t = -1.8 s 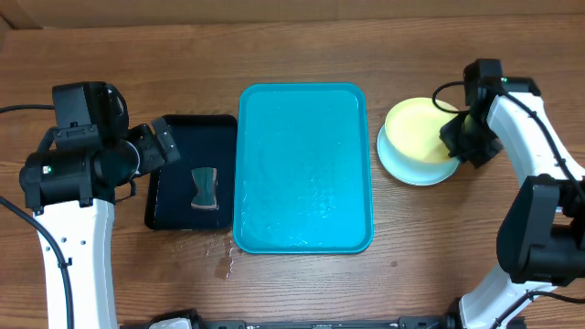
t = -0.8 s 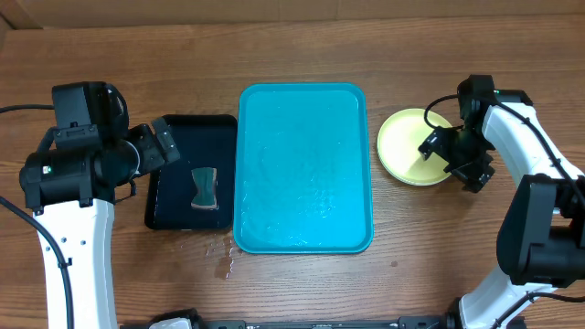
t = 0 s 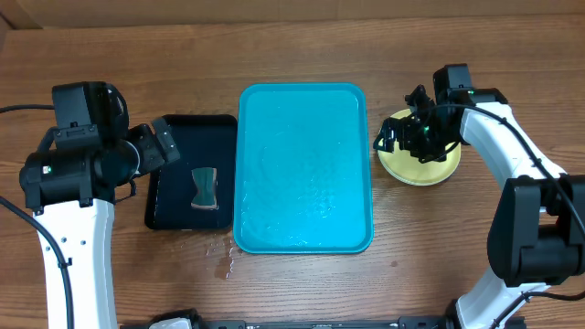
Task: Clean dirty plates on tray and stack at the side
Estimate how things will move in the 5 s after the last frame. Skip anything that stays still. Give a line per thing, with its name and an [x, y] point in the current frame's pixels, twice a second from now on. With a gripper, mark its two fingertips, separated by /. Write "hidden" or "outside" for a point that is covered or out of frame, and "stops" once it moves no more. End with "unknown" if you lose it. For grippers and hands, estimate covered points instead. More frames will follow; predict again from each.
robot's right gripper: [375, 147]/[410, 153] [375, 147]/[409, 153] [375, 147]/[409, 153] [375, 147]/[409, 152] [377, 127]/[416, 125] [401, 125]/[447, 113] [436, 170]/[495, 151] [468, 237]/[539, 207] [457, 220]/[526, 190] [466, 222]/[545, 187] [448, 205]/[519, 178]

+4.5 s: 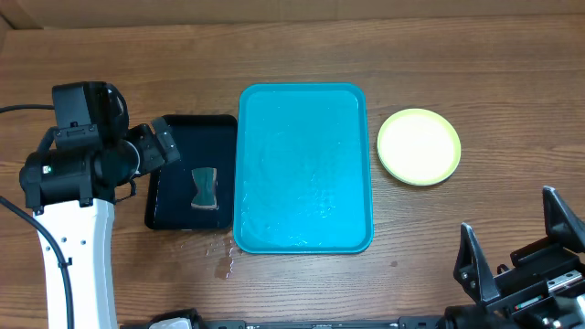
robot's right gripper: [466, 222]/[545, 187] [448, 205]/[519, 178] [441, 186]/[503, 170] [422, 184]/[473, 174] [413, 192]/[463, 179] stops

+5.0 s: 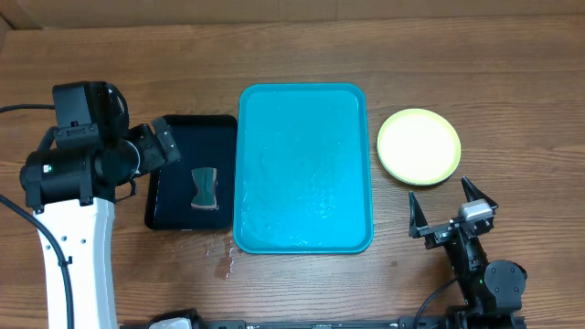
robot's left gripper: [123, 165]/[171, 141] [118, 169]/[168, 144] [127, 189]/[179, 169] [84, 135]/[149, 130] [88, 189]/[157, 200] [119, 181]/[176, 188] [148, 180]/[195, 180] [158, 197]/[202, 189] stops

